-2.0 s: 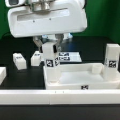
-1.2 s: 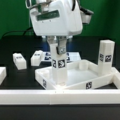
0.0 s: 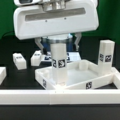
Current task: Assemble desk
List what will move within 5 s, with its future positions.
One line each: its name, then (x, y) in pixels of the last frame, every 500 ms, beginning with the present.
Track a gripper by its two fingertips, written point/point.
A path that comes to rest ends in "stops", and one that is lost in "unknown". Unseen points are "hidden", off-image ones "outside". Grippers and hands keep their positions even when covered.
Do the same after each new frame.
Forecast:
white desk top: (75, 76) (75, 76) (75, 76) (73, 75) (75, 74) (79, 74) (79, 74) (79, 74) (79, 74) (79, 74) (81, 75)
white desk leg: (59, 64) (59, 64) (59, 64) (65, 64) (75, 64) (88, 64) (89, 64) (89, 64) (89, 64) (90, 65) (93, 65)
white desk leg: (106, 58) (106, 58) (106, 58) (103, 56) (103, 53) (104, 52) (104, 52) (104, 52) (104, 52) (104, 52) (102, 51)
gripper: (47, 54)/(72, 51) (47, 55)/(70, 51) (54, 54)/(64, 52) (59, 53)/(70, 52) (69, 54)/(79, 54) (82, 53)/(91, 54) (79, 53)/(97, 54) (76, 54)/(100, 53) (77, 55)/(100, 52) (78, 55)/(96, 51) (82, 54)/(92, 52)

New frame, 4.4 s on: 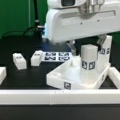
white desk top: (79, 74) (80, 75) (82, 75) (84, 76) (85, 76) (86, 75) (86, 75) (86, 75) (85, 75) (87, 76) (91, 76)
white desk leg: (89, 64) (93, 65) (96, 65) (100, 65) (101, 65) (102, 65) (102, 65) (102, 65) (102, 65) (106, 65) (112, 65)
white desk leg: (104, 52) (102, 52) (100, 51) (98, 50) (100, 50) (102, 50) (102, 50) (102, 50) (102, 50) (99, 50) (99, 51)
gripper: (76, 55)/(98, 51) (82, 54)/(92, 52) (86, 53)/(97, 53) (96, 53)/(106, 54) (100, 52)/(109, 54) (91, 53)/(114, 53) (90, 55)/(115, 52) (92, 55)/(113, 51) (98, 54)/(107, 52) (100, 54)/(111, 52) (107, 53)/(119, 53)

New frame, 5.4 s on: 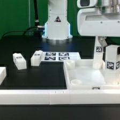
white desk top: (91, 76) (91, 76) (91, 76) (91, 76) (91, 76) (91, 76) (87, 75) (84, 73) (87, 75) (88, 75) (88, 75)
white desk leg: (113, 65) (113, 65) (113, 65) (113, 65) (113, 65) (113, 65) (108, 65) (103, 65) (108, 64) (110, 64) (110, 64)
white desk leg: (99, 51) (99, 51) (99, 51) (99, 51) (99, 51) (99, 51) (101, 50) (104, 50) (98, 50) (96, 50) (96, 50)
gripper: (109, 52)/(119, 53) (104, 52)/outside (102, 53)/outside (104, 55)/outside (109, 55)/outside (110, 54)/(119, 53) (110, 53)/outside (101, 52)/(112, 54) (95, 48)/(117, 51) (83, 28)/(108, 29) (70, 31)/(95, 30)

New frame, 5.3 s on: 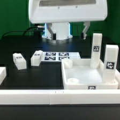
white desk top: (88, 75) (88, 75) (88, 75) (88, 75) (88, 75) (88, 75) (84, 74) (83, 74) (73, 73) (64, 72) (60, 72)
white desk leg: (110, 64) (110, 64) (110, 64) (110, 64) (110, 64) (110, 64) (109, 62) (108, 62) (101, 59) (93, 55) (88, 53)
white desk leg: (96, 50) (96, 50) (96, 50) (96, 50) (96, 50) (96, 50) (90, 49) (87, 49) (78, 48) hidden hidden
gripper: (56, 40)/(80, 39) (55, 47)/(78, 45) (54, 55)/(77, 54) (53, 68)/(74, 66) (52, 78)/(73, 77) (59, 78)/(66, 78) (62, 78)/(64, 78) (61, 78)/(63, 78) (57, 78)/(59, 78) (56, 79)/(57, 78) (55, 79)/(56, 78)

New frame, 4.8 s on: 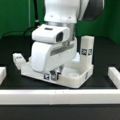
white desk top: (58, 71) (63, 74) (66, 75) (77, 77) (83, 80) stops
white desk leg: (87, 53) (90, 54) (93, 54) (99, 55) (103, 56) stops
white desk leg: hidden (44, 50) (47, 51) (53, 53) (54, 55) (54, 57) stops
gripper: (55, 79)/(56, 78) (68, 82)/(68, 81) (73, 84)/(73, 83) (92, 86)/(91, 85) (97, 85)/(97, 84) (103, 68)/(100, 64) (72, 55)/(73, 51) (53, 48)/(60, 45) (31, 45)/(51, 43) (27, 44)/(50, 43) outside/(20, 40)

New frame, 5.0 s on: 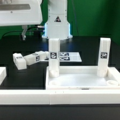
gripper: outside/(20, 40) outside/(16, 41) (1, 46)/(19, 46) (8, 49)/(23, 51) (14, 49)/(28, 51) (18, 50)/(31, 53) (20, 51)/(34, 53) (23, 54)/(37, 57) (24, 54)/(35, 56) (29, 55)/(30, 55) (29, 55)/(29, 55)

